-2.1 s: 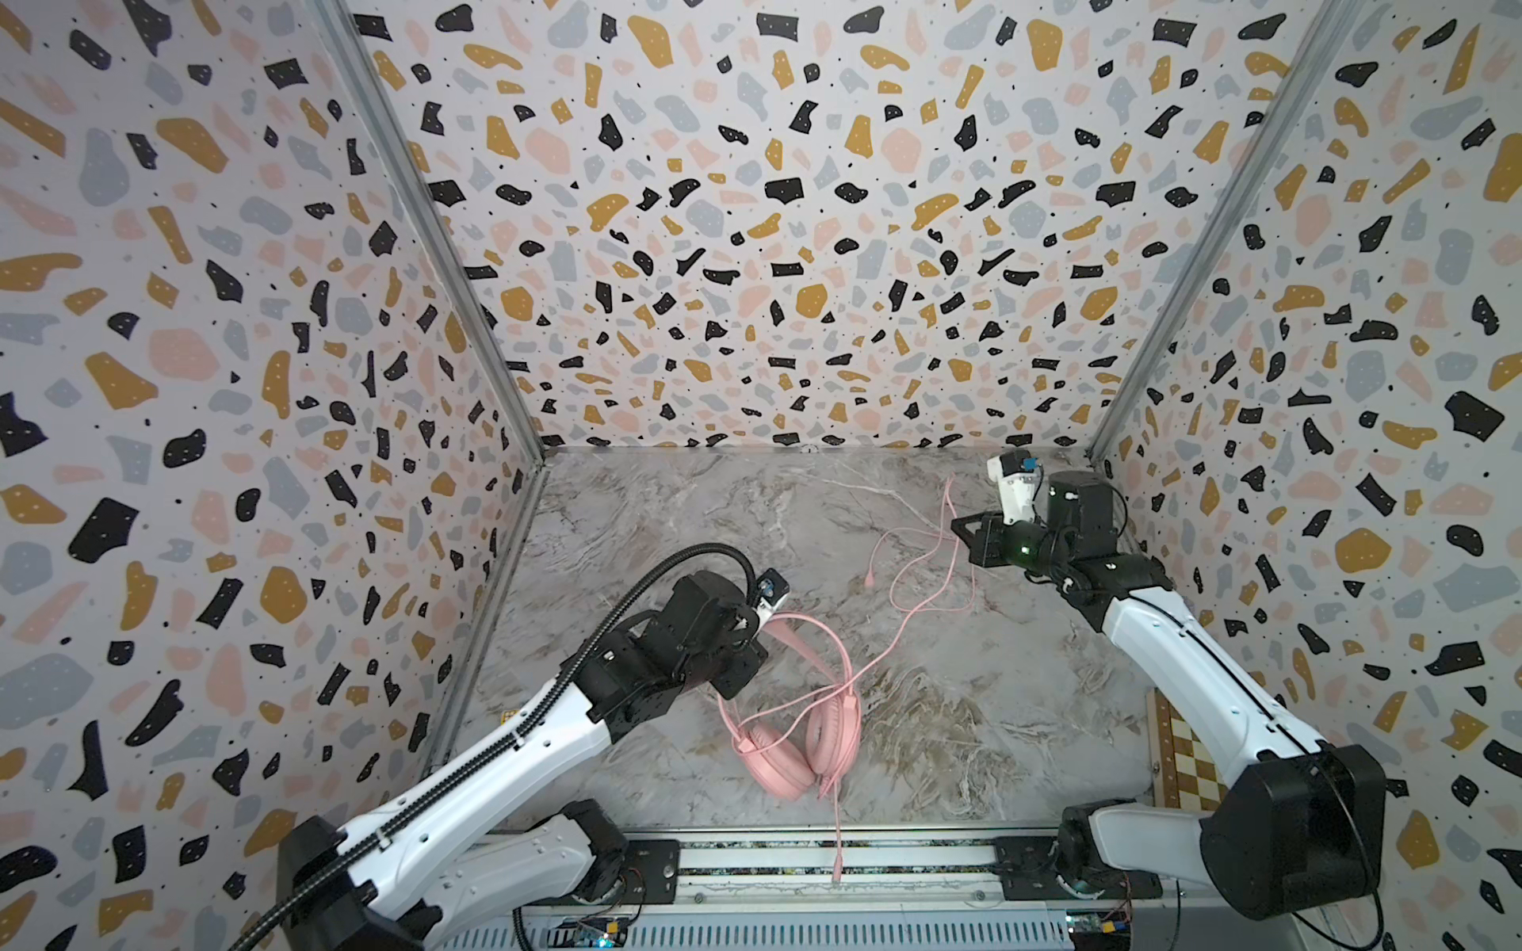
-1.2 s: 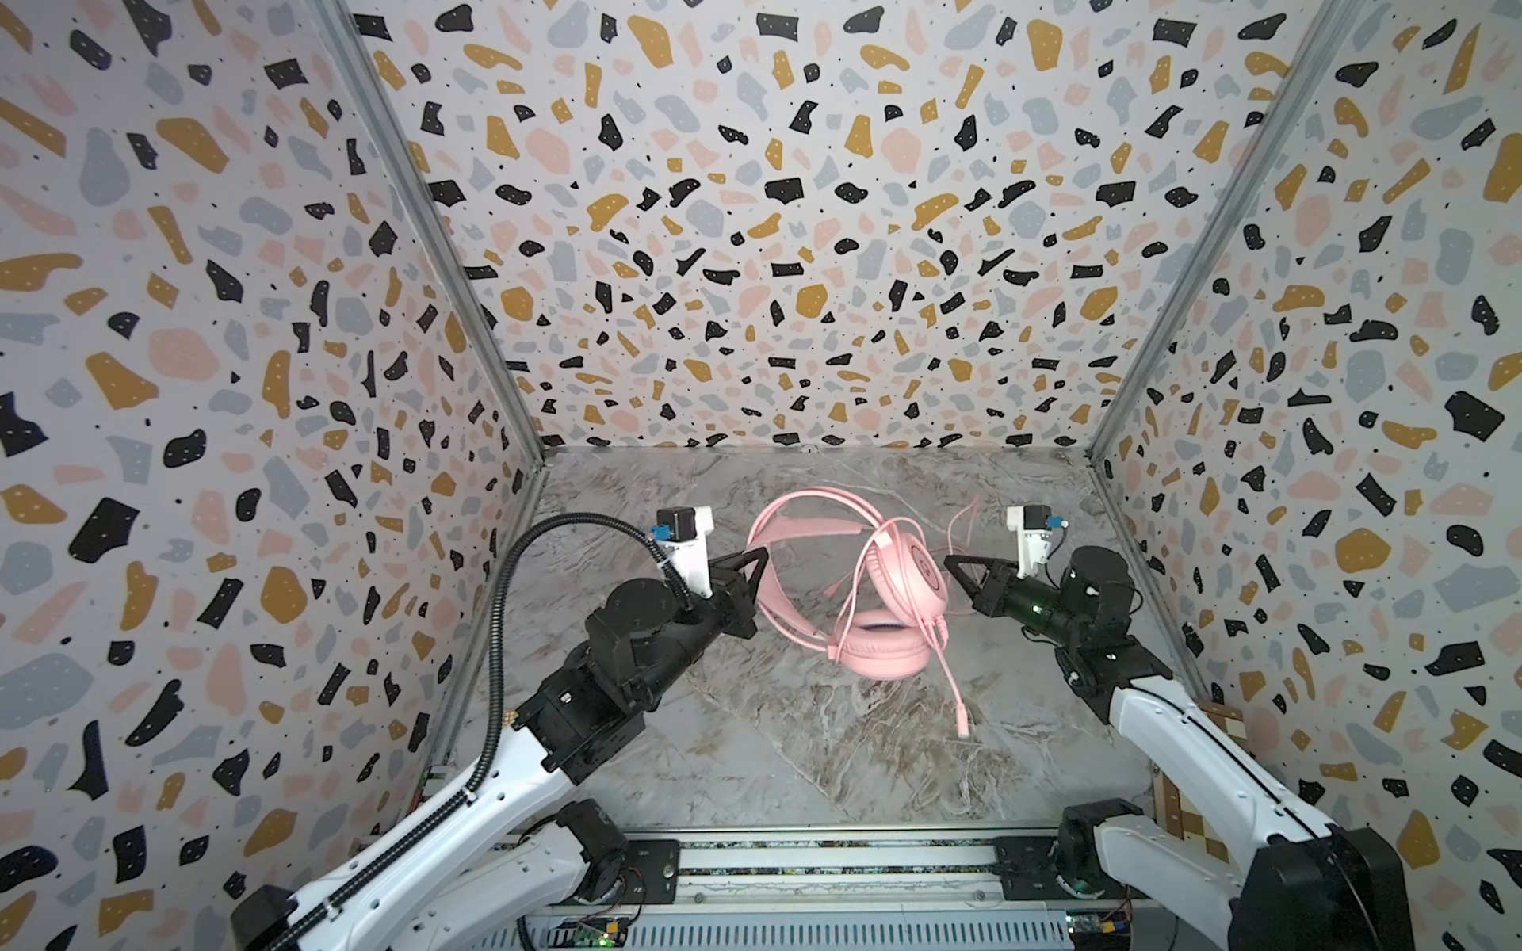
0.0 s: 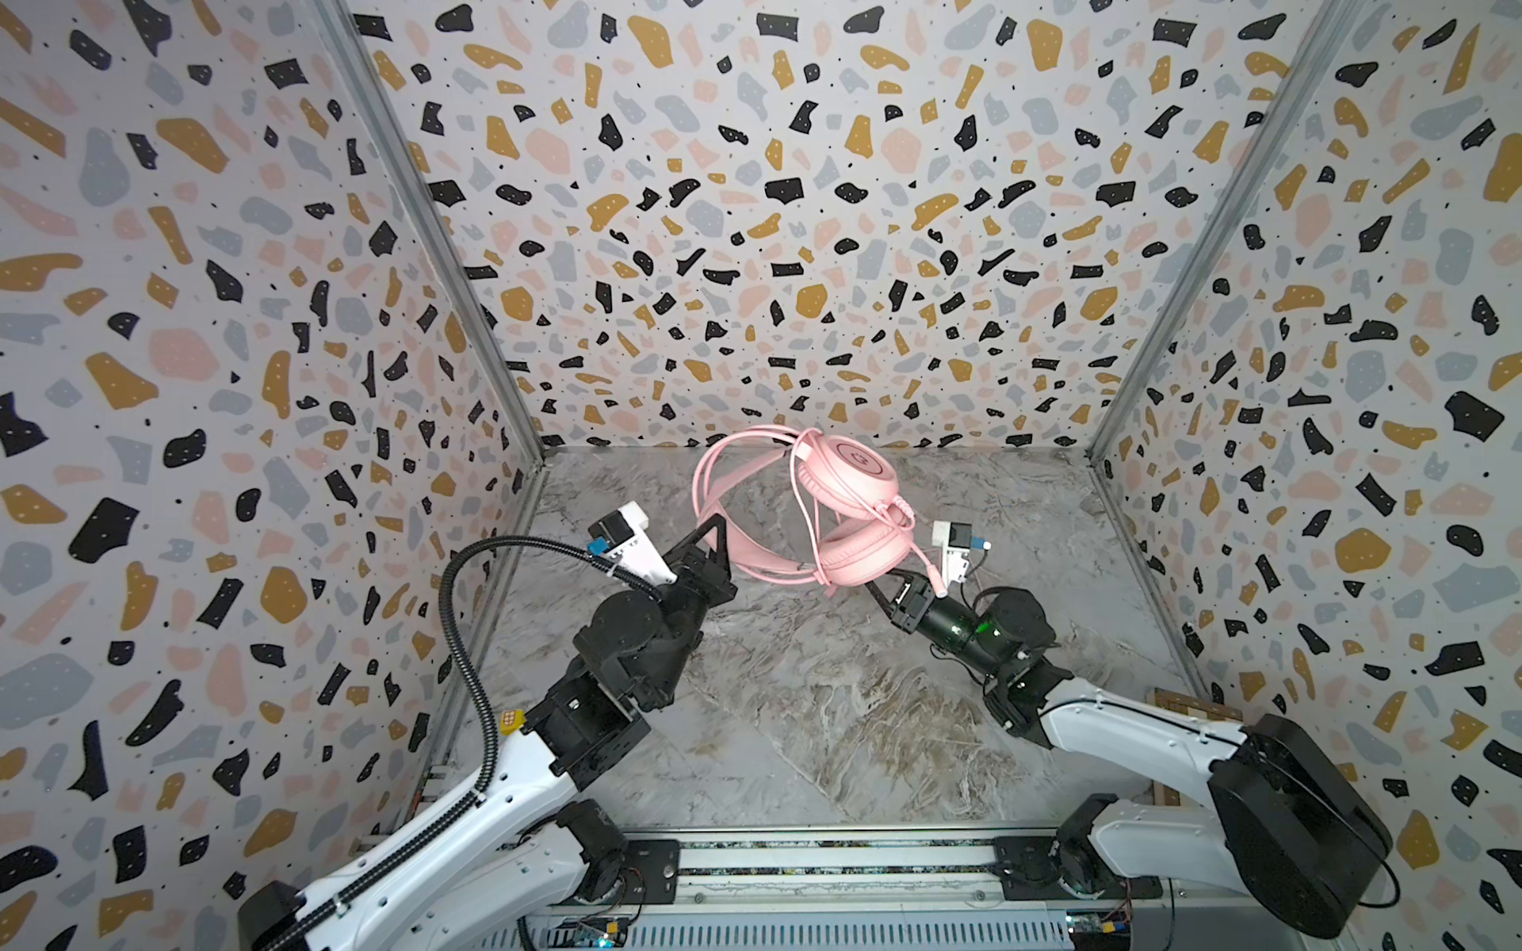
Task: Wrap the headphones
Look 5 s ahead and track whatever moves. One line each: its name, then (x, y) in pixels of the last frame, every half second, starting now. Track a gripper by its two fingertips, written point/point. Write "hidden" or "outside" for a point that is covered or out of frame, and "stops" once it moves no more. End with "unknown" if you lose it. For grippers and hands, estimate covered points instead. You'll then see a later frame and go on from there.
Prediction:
pink headphones with cable: (808, 509) (801, 512) (787, 483) (789, 483) (792, 476) (796, 470) (802, 472) (813, 475) (814, 464) (813, 450) (811, 436)
robot's left gripper: (716, 516)/(716, 515) (712, 518)/(712, 517) (684, 480)/(685, 480) (686, 470)/(686, 470) (673, 448)/(674, 447) (686, 450)/(687, 450) (695, 452)/(696, 452) (712, 455)/(712, 455) (712, 449)/(713, 449) (744, 446)/(744, 446) (726, 427)/(727, 427)
robot's right gripper: (857, 567)/(858, 567) (862, 579)/(863, 578) (858, 610)/(870, 600) (875, 616)/(894, 593) (862, 601)/(887, 581) (865, 593)/(890, 573) (871, 596)/(896, 580) (865, 609)/(882, 596) (862, 614)/(872, 607) (852, 639)/(853, 638) (839, 674)/(841, 672)

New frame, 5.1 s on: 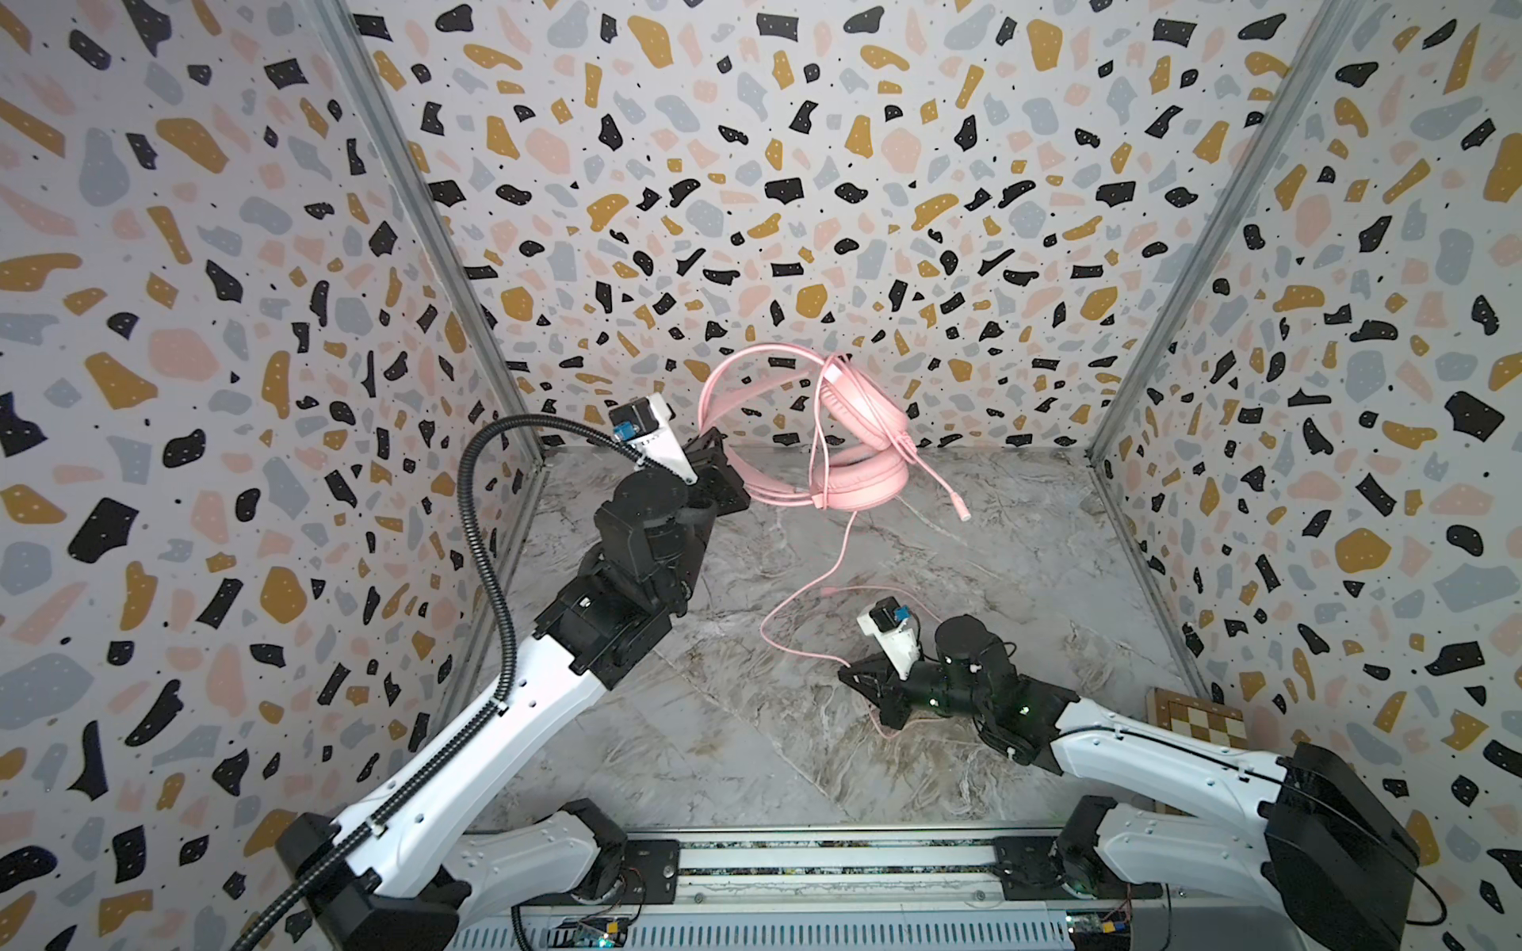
pink headphones with cable: (811, 433) (763, 440) (770, 476) (787, 519) (817, 568) (832, 615) (837, 636) (842, 640) (841, 623) (837, 612) (835, 604)
robot's left gripper: (712, 431)/(712, 431) (678, 461)/(679, 460) (689, 483)/(689, 482) (713, 520)/(713, 520) (747, 546)/(748, 546) (764, 569)/(765, 569) (772, 591)/(772, 592) (772, 582)/(772, 583) (765, 576)/(765, 576) stops
robot's right gripper: (839, 677)/(840, 675) (825, 676)/(827, 673) (853, 640)/(855, 638) (866, 612)/(868, 609) (884, 575)/(887, 573) (909, 538)/(911, 536) (926, 525)/(928, 524) (925, 563)/(927, 561) (905, 592)/(907, 591) (902, 614)/(904, 612) (894, 635)/(900, 629)

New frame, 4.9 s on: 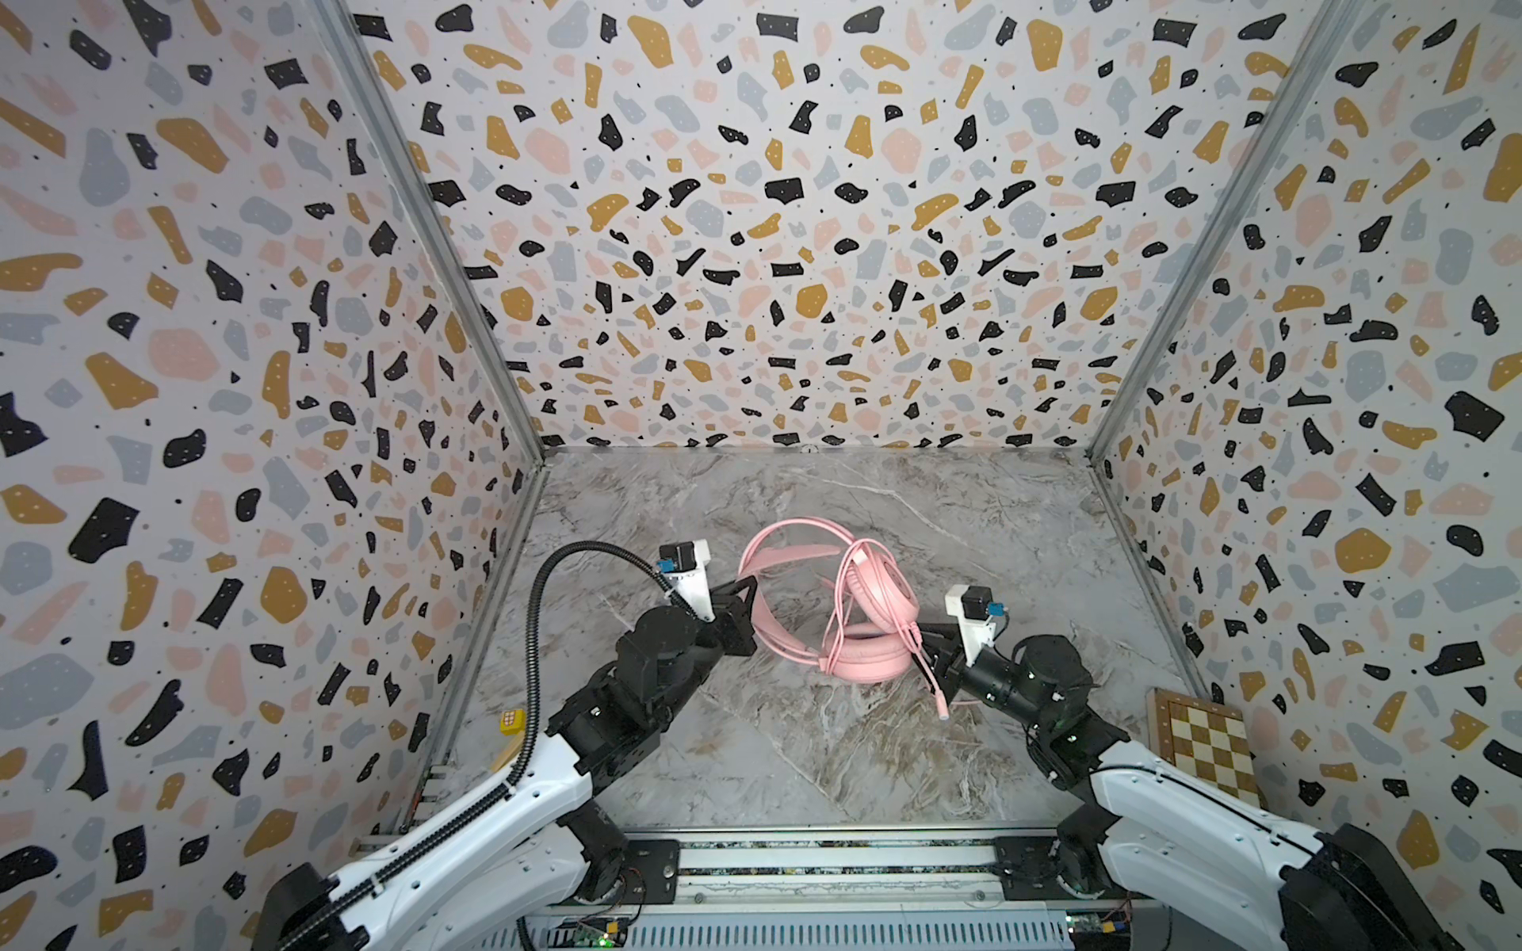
pink headphones with cable: (835, 604) (837, 602) (843, 573) (828, 527) (809, 485) (801, 457) (793, 445) (782, 487) (809, 564) (823, 620) (836, 661)
robot's left gripper: (751, 577)/(752, 577) (756, 575)/(757, 575) (761, 550)/(762, 550) (736, 505)/(737, 505) (711, 482)/(711, 482) (697, 478)/(697, 478) (708, 476)/(709, 475) (704, 498)/(705, 497) (739, 545)/(740, 545) (748, 561)/(749, 562) (786, 603)/(787, 604)
robot's right gripper: (895, 633)/(899, 628) (892, 636)/(901, 624) (885, 641)/(898, 625) (885, 642)/(898, 626) (889, 637)/(893, 631) (888, 638)/(889, 637) (877, 636)/(879, 635) (865, 654)/(866, 652) (878, 648)/(880, 646) (893, 646)/(894, 644) (892, 650)/(893, 649)

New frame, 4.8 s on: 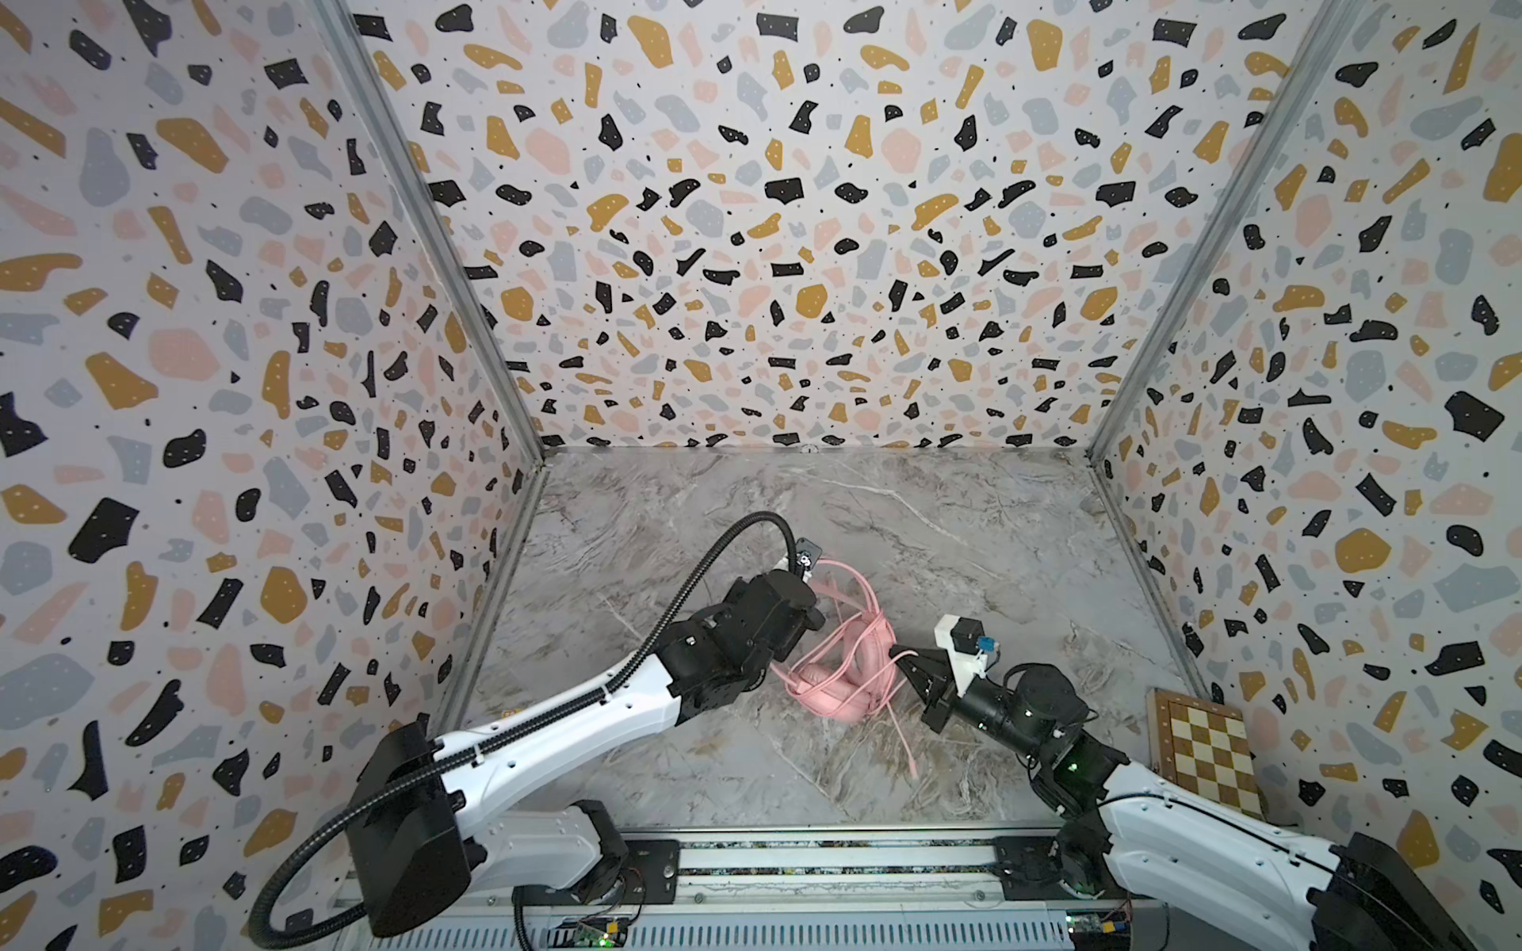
pink headphones with cable: (835, 647) (837, 678) (838, 678) (840, 678) (840, 661) (838, 651) (835, 651) (848, 640) (866, 625) (848, 587) (830, 548)
robot's left gripper: (775, 586)/(775, 586) (789, 607)/(790, 607) (787, 607)/(788, 608) (803, 616)/(803, 616) (797, 598)/(798, 599) (787, 592)/(787, 592) (779, 588)/(779, 589) (785, 590)/(786, 591) (795, 567)/(795, 567) (743, 534)/(743, 534) (734, 530)/(734, 530)
robot's right gripper: (892, 649)/(893, 648) (892, 650)/(894, 649) (890, 646)/(898, 638) (894, 648)/(908, 636) (907, 631)/(910, 629) (915, 623)/(923, 619) (927, 621)/(942, 617) (927, 625)/(938, 622) (913, 628)/(920, 625) (906, 626)/(914, 622) (900, 627)/(909, 622)

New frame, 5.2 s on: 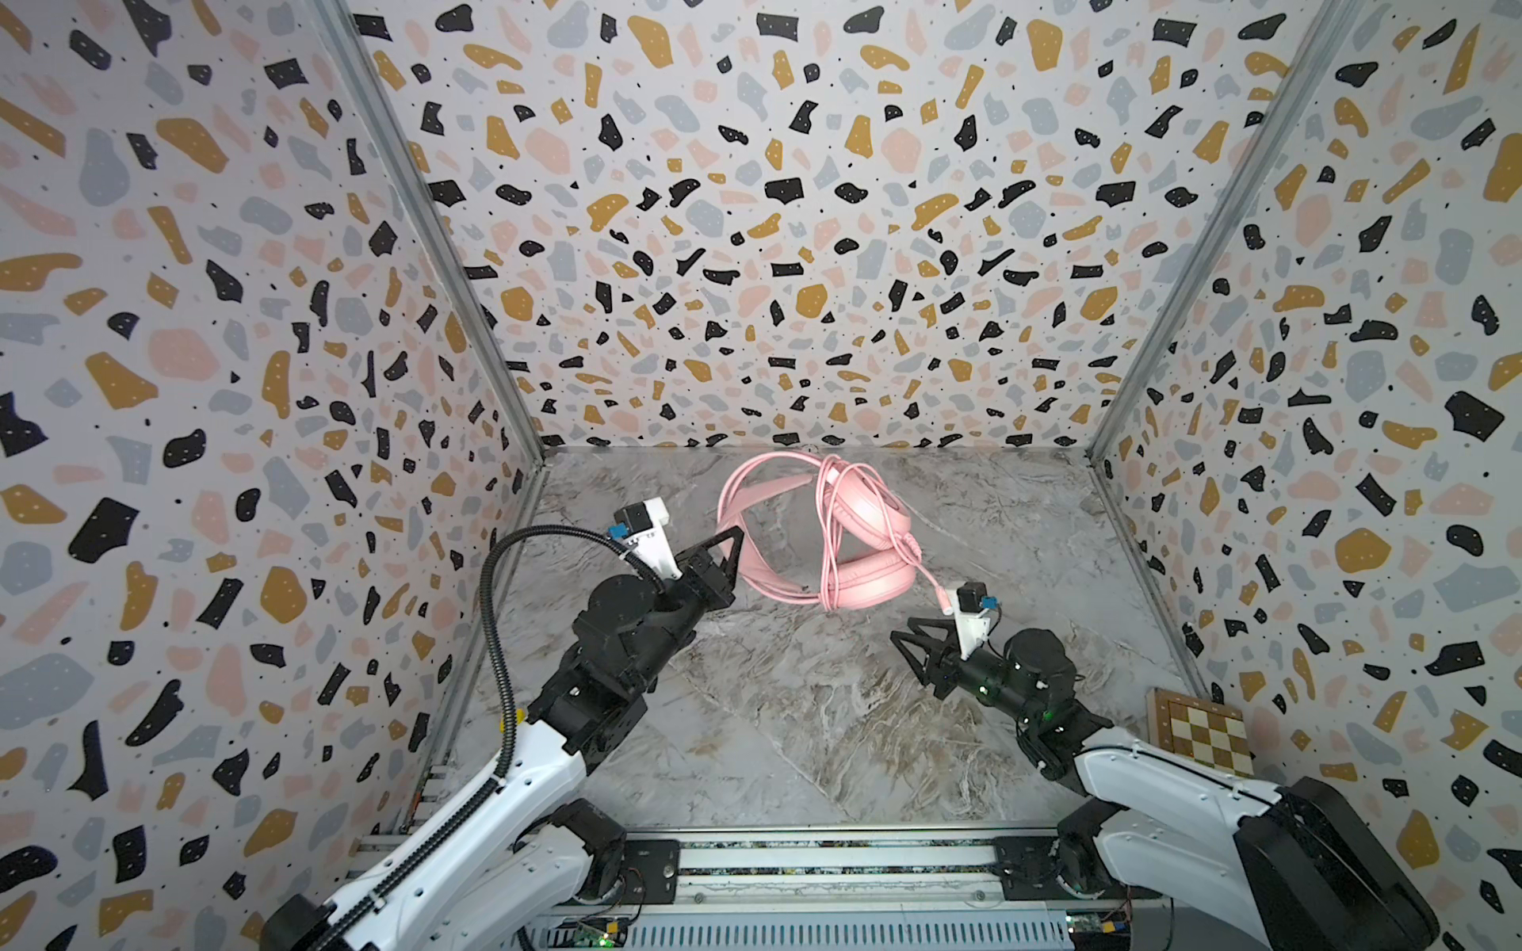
pink headphones with cable: (823, 533) (845, 543) stops
robot's right gripper: (893, 635)/(908, 623) (887, 635)/(906, 622) (890, 625)/(906, 611) (880, 637)/(893, 621) (885, 635)/(901, 620) (902, 632)/(920, 618) (911, 639)/(929, 625) (895, 647)/(911, 632) (896, 639)/(897, 637) (884, 637)/(886, 636) (849, 653)/(851, 651)

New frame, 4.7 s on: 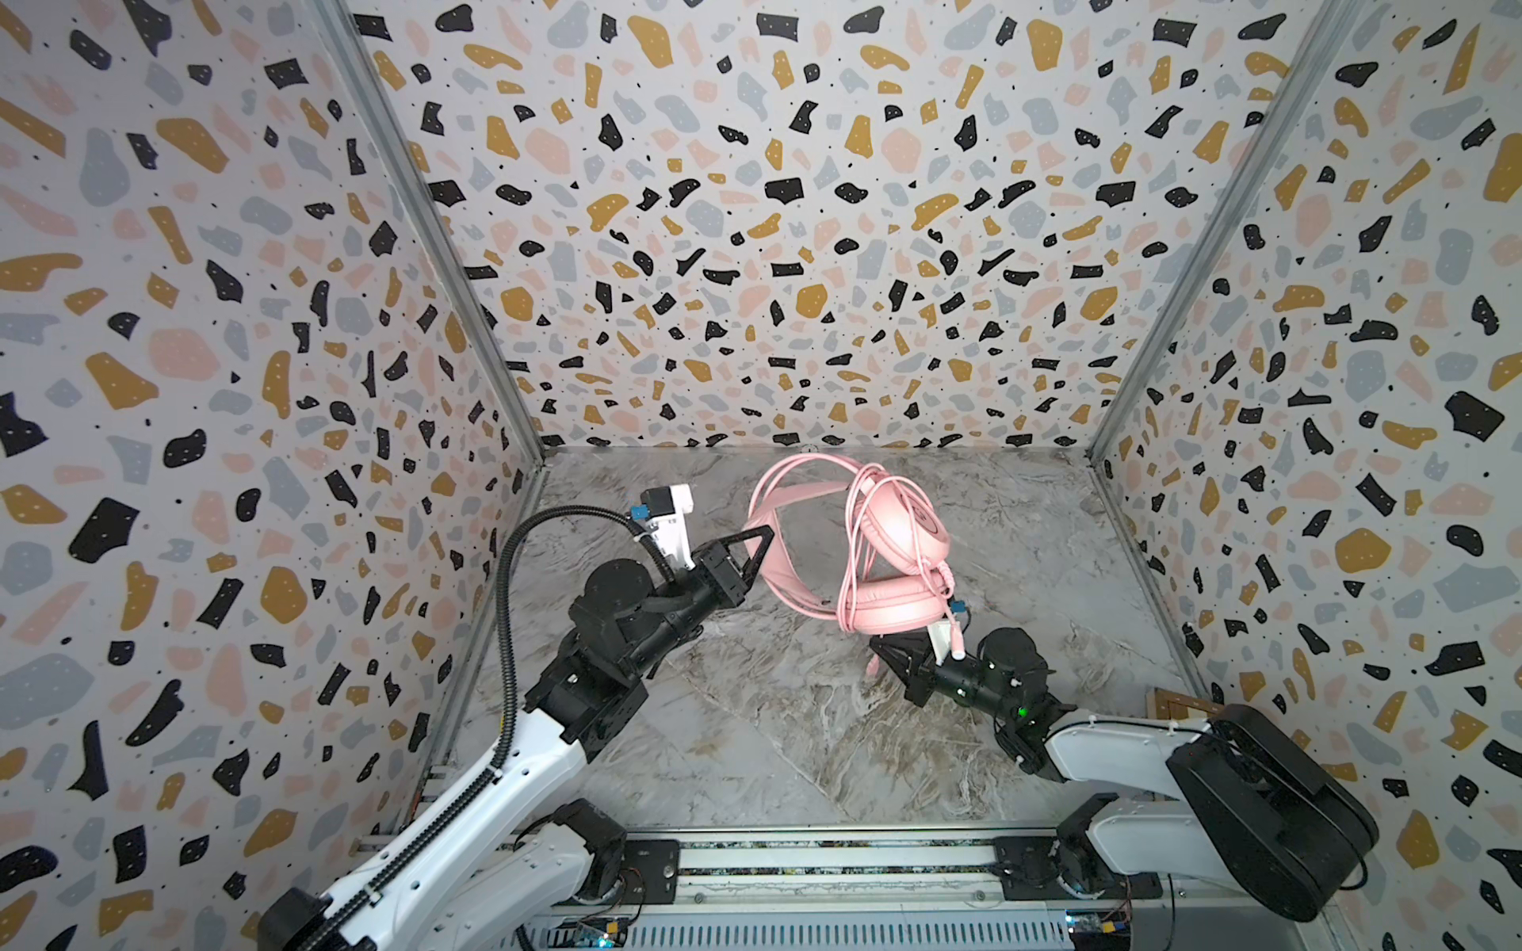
pink headphones with cable: (856, 547) (838, 544) (820, 541) (822, 550) (842, 594) (857, 639) (863, 654) (869, 663) (844, 608) (822, 548) (795, 528)
robot's left gripper: (770, 531)/(770, 531) (741, 524)/(742, 524) (728, 537)/(729, 536) (751, 542)/(751, 542) (772, 556)/(773, 556) (784, 596)/(785, 596) (794, 600)/(795, 600) (807, 605)/(808, 606) (775, 579)/(775, 579) (745, 495)/(745, 495) (712, 494)/(712, 494)
robot's right gripper: (871, 643)/(872, 642) (840, 664)/(841, 663) (846, 645)/(847, 644) (839, 618)/(840, 616) (913, 544)/(915, 543) (933, 492)/(935, 491) (951, 446)/(954, 445) (928, 500)/(930, 500) (916, 534)/(917, 532) (895, 664)/(896, 662) (953, 597)/(955, 596)

